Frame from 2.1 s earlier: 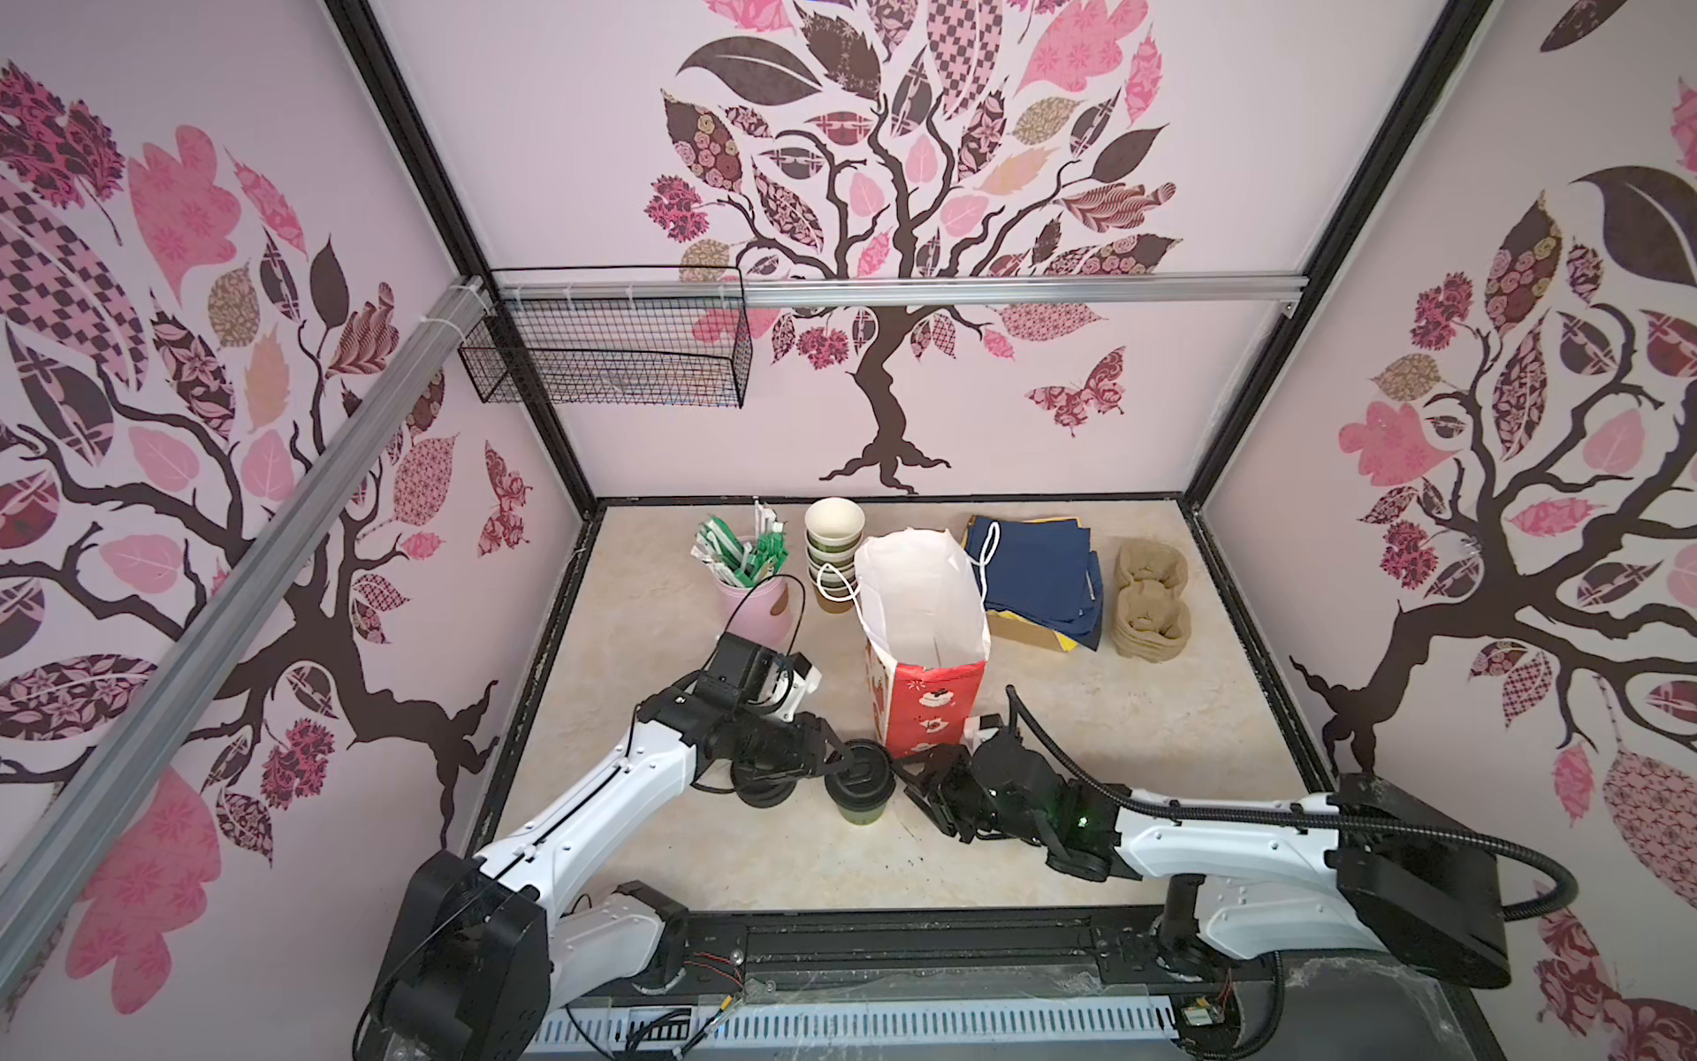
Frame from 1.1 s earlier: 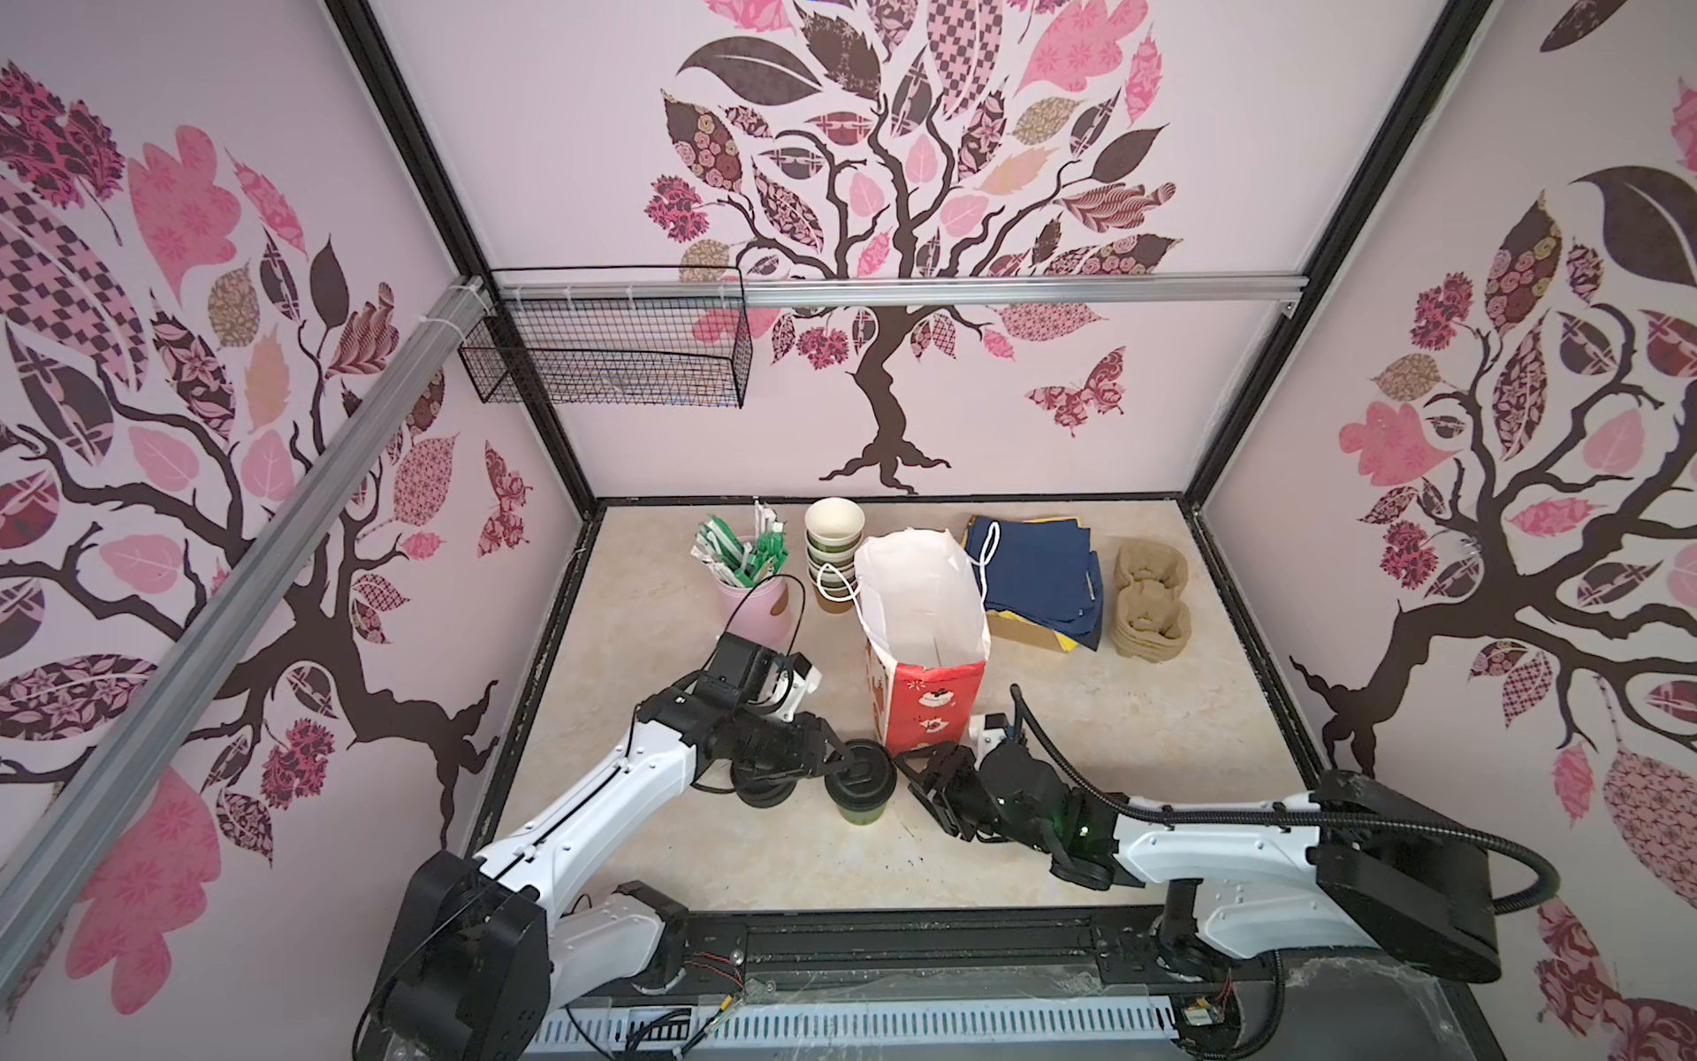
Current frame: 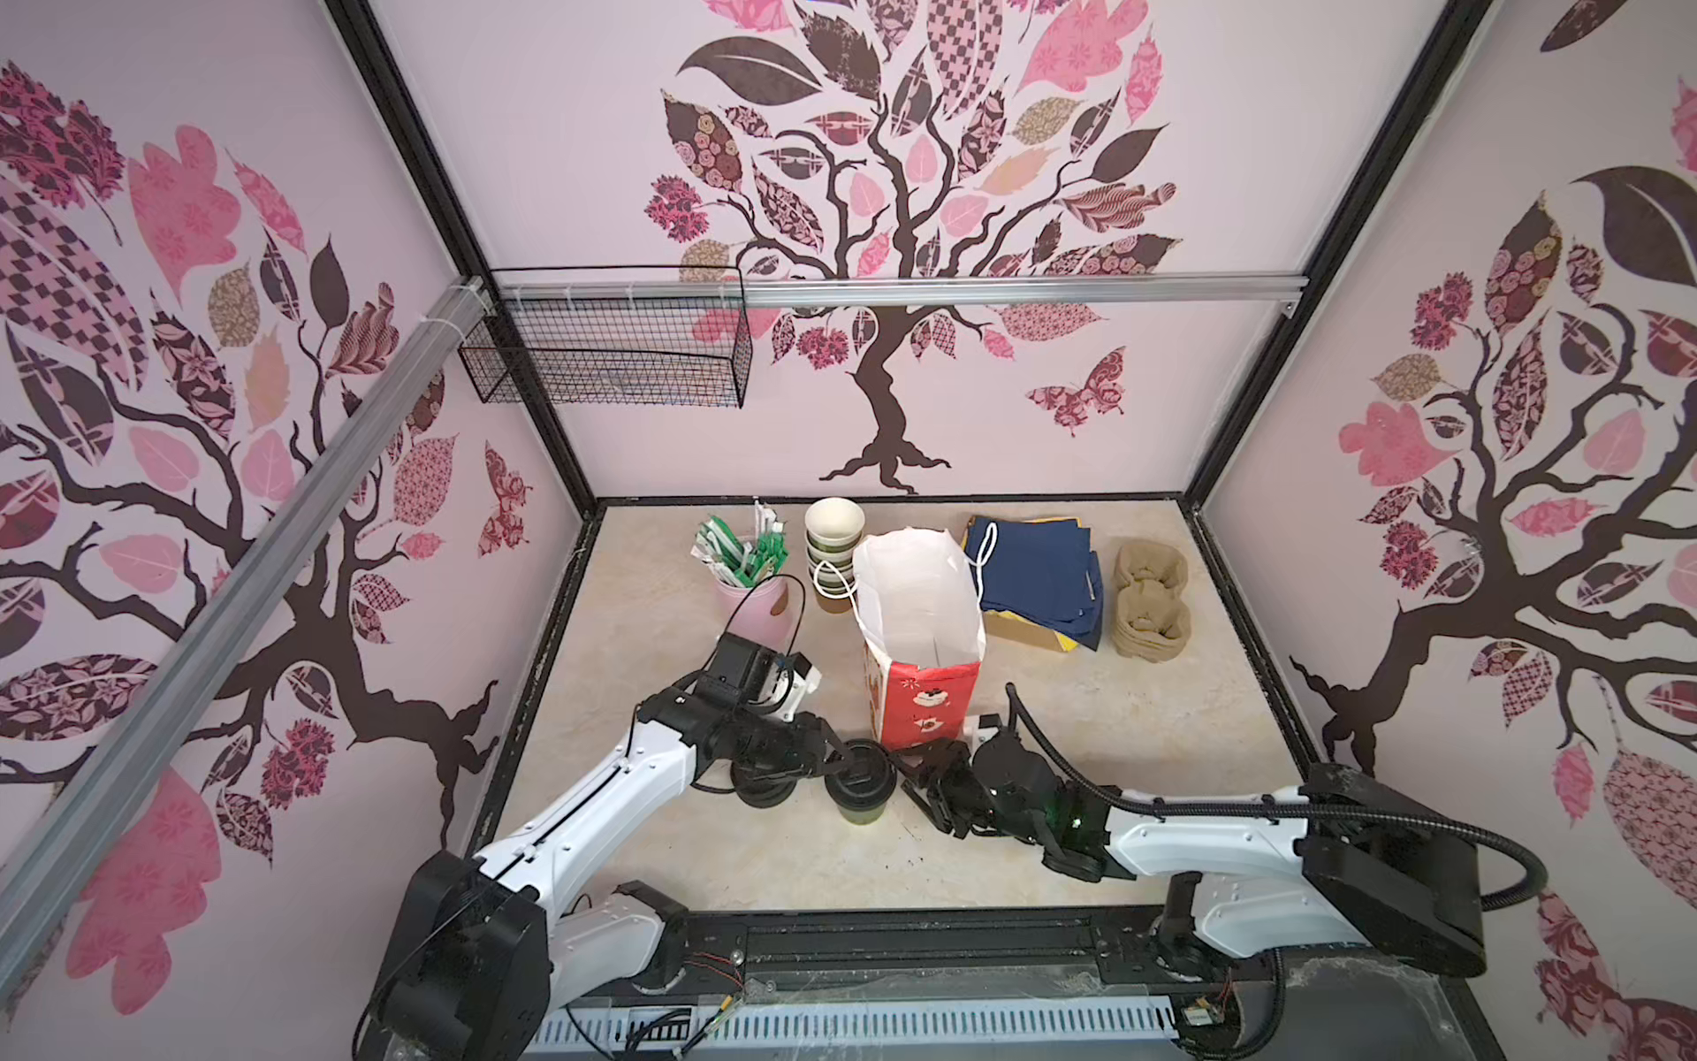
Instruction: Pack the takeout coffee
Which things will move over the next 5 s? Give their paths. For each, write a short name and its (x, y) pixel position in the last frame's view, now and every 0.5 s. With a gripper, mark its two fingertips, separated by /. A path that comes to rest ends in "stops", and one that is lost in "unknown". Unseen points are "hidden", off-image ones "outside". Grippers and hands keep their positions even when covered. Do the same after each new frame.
left gripper: (825, 769)/(843, 745) (825, 769)/(843, 745) (825, 769)/(843, 745) (825, 769)/(843, 745) (825, 769)/(843, 745) (825, 769)/(843, 743) (825, 769)/(843, 741) (821, 775)/(840, 747) (815, 785)/(833, 758) (809, 795)/(827, 770) (811, 797)/(825, 776)

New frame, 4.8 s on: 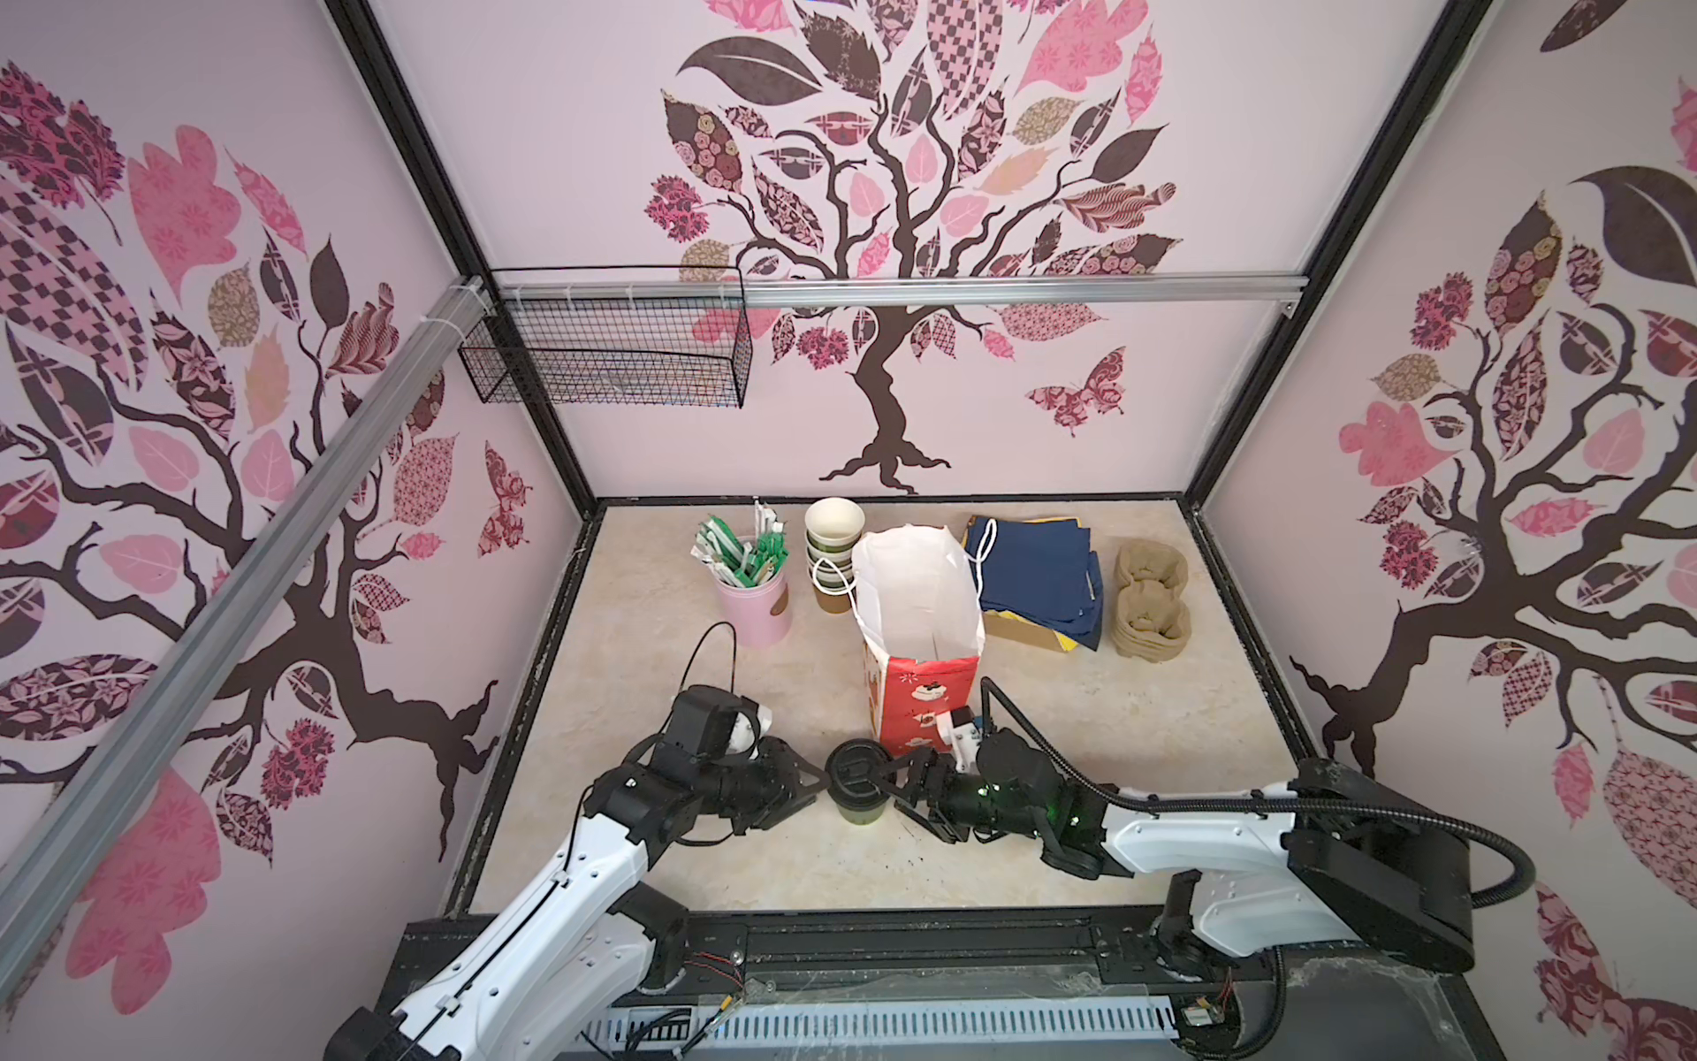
left gripper: (809, 798)/(825, 775) (814, 796)/(825, 777) (817, 796)/(827, 777) (817, 793)/(828, 776) (819, 791)/(830, 773) (807, 786)/(824, 766) (772, 745)/(788, 707) (755, 669)/(769, 630) (778, 592)/(789, 560) (818, 532)/(826, 507) (826, 534)/(838, 513)
right gripper: (896, 801)/(894, 764) (894, 801)/(891, 764) (891, 801)/(891, 764) (892, 801)/(892, 764) (895, 801)/(895, 762) (905, 797)/(898, 759) (964, 792)/(950, 767) (1016, 760)/(998, 736) (1049, 711)/(1035, 686) (1066, 663)/(1057, 639) (1062, 663)/(1053, 639)

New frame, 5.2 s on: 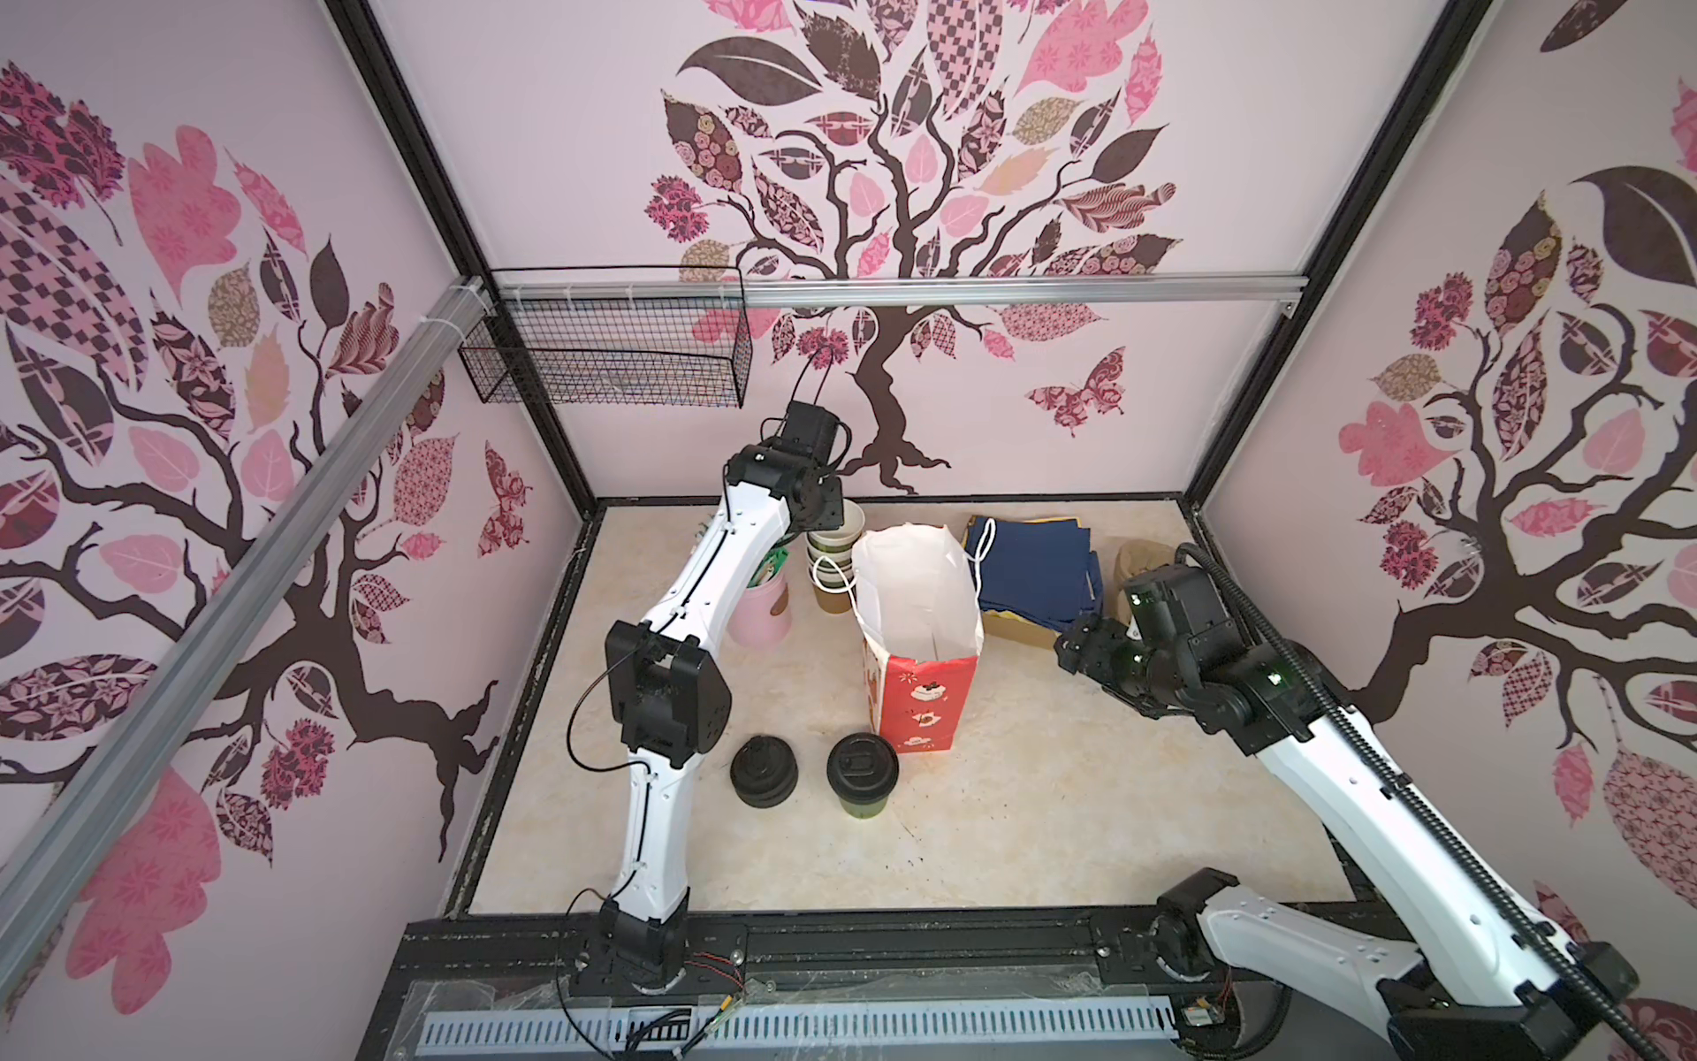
green paper cup: (835, 538) (835, 538) (835, 538) (835, 538) (835, 537) (834, 534) (833, 530) (830, 520) (818, 488) (765, 505) (732, 684)
left gripper: (827, 536)/(841, 517) (827, 536)/(841, 517) (827, 536)/(839, 519) (827, 535)/(837, 520) (827, 534)/(836, 520) (825, 532)/(834, 518) (819, 528)/(830, 515) (814, 517)/(825, 504) (802, 492)/(812, 477) (744, 523)/(755, 502) (705, 708)/(716, 687)
right gripper: (1063, 666)/(1055, 642) (1066, 666)/(1058, 642) (1069, 666)/(1061, 642) (1071, 665)/(1063, 641) (1076, 664)/(1068, 640) (1081, 664)/(1073, 640) (1087, 666)/(1079, 642) (1090, 668)/(1082, 645) (1097, 671)/(1089, 645) (1100, 674)/(1090, 645) (1098, 698)/(1082, 666)

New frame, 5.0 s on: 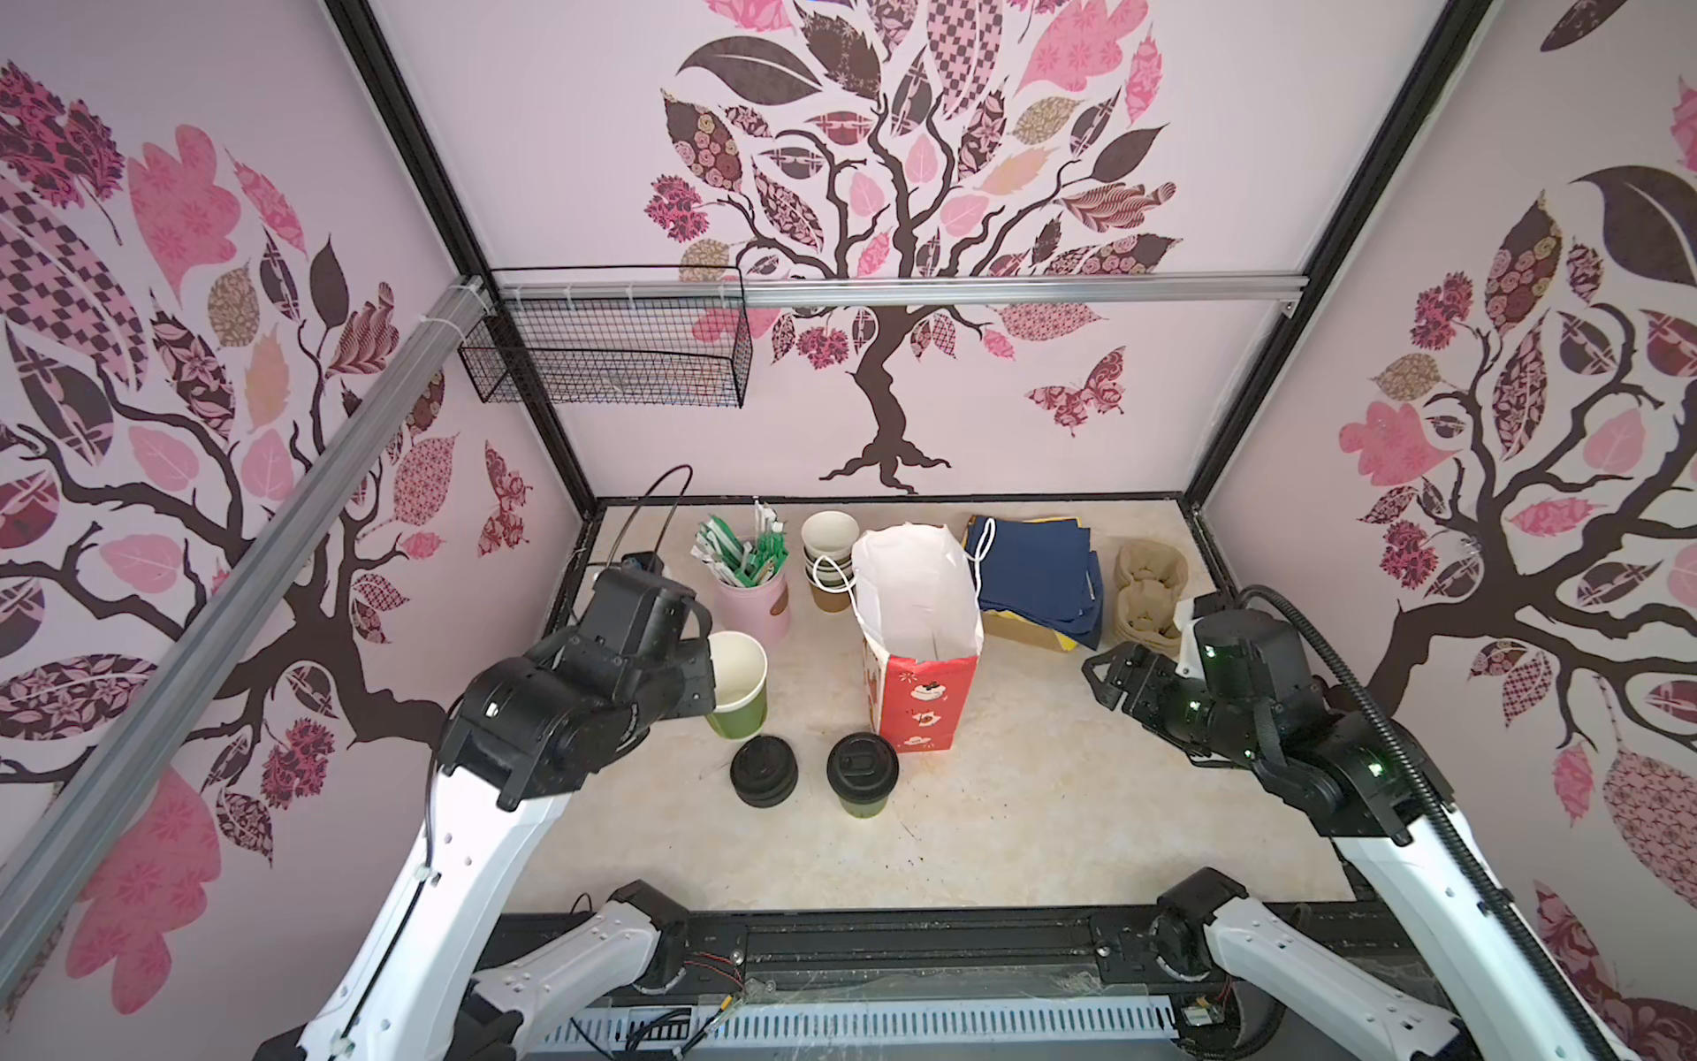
green paper cup: (732, 684) (782, 788) (891, 854) (940, 831) (973, 815) stops
left gripper: (705, 708)/(716, 687) (734, 806)/(745, 782) (843, 843)/(859, 822) (910, 836)/(928, 810) (953, 826)/(975, 800) (973, 820)/(997, 796) (973, 823)/(1003, 794) (972, 823)/(1002, 793) (948, 822)/(983, 782) (897, 814)/(937, 765) (811, 783)/(842, 748)
right gripper: (1098, 698)/(1082, 666) (1100, 714)/(1082, 682) (1132, 737)/(1114, 700) (1177, 750)/(1161, 705) (1182, 759)/(1166, 714) (1180, 759)/(1161, 714) (1180, 759)/(1161, 714) (1180, 759)/(1161, 714) (1179, 757)/(1160, 712) (1171, 752)/(1153, 708) (1148, 738)/(1131, 699)

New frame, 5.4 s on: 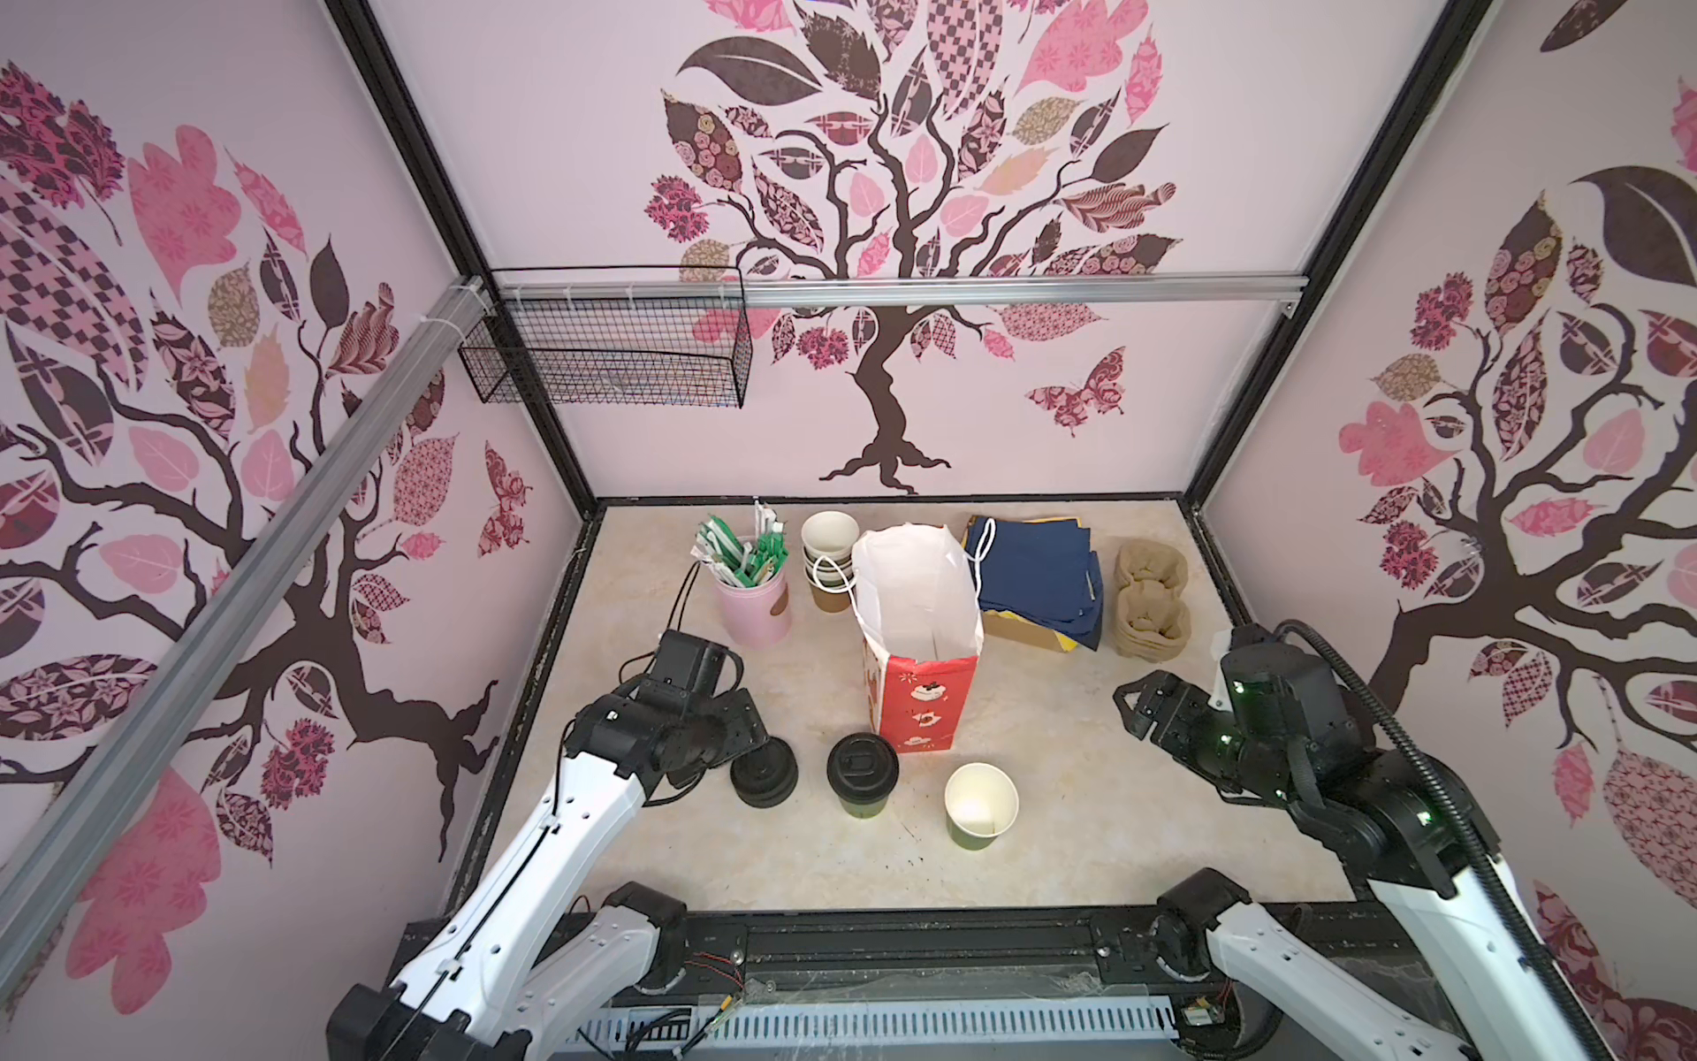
left gripper: (742, 759)/(766, 735) (744, 765)/(777, 744) (745, 772)/(788, 753) (748, 775)/(790, 756) (750, 772)/(788, 756) (741, 766)/(776, 746) (737, 769)/(770, 741) (771, 794)/(798, 750) (830, 817)/(857, 768) (891, 830)/(924, 787) (952, 843)/(992, 806)
right gripper: (1130, 727)/(1114, 692) (1126, 724)/(1111, 691) (1122, 721)/(1108, 690) (1122, 721)/(1108, 690) (1122, 721)/(1108, 690) (1122, 721)/(1108, 690) (1122, 721)/(1108, 690) (1117, 725)/(1105, 694) (1120, 734)/(1104, 701) (1132, 746)/(1105, 707) (1143, 759)/(1106, 714)

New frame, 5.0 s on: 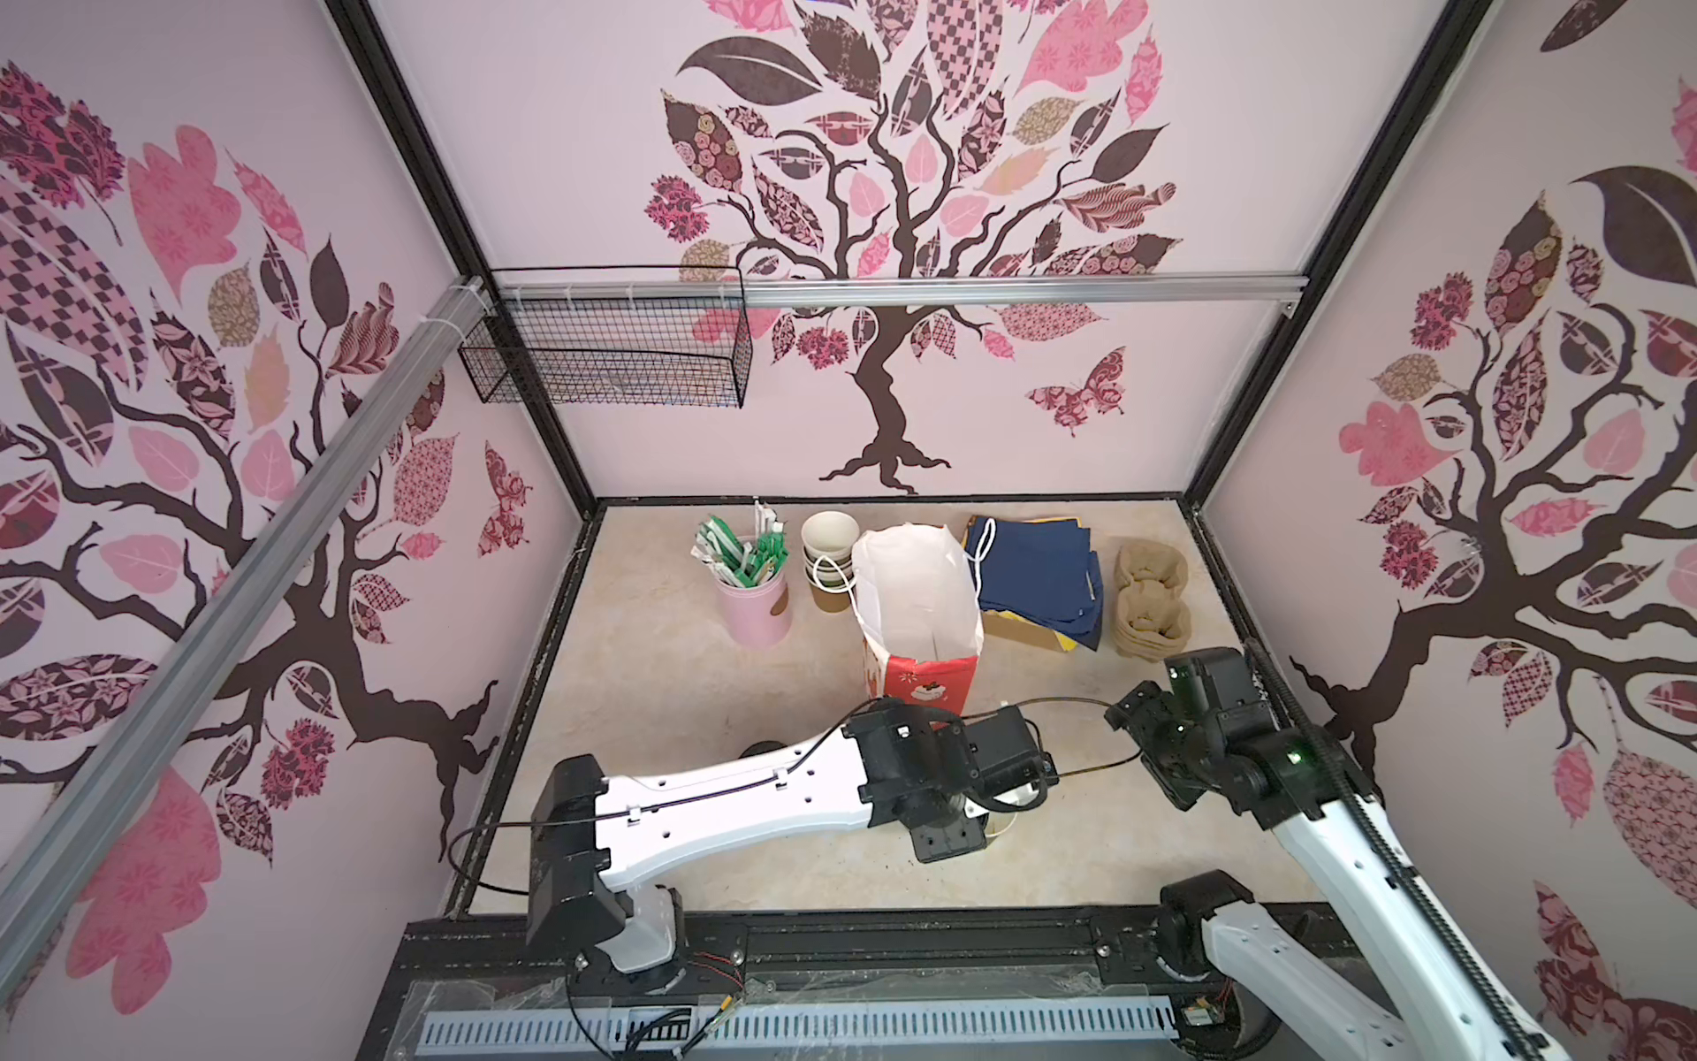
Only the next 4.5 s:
left gripper: (952, 843)/(992, 806) (981, 830)/(1021, 807) (989, 820)/(1029, 804) (989, 826)/(1030, 810) stops
right gripper: (1143, 759)/(1106, 714) (1190, 735)/(1157, 684) stops

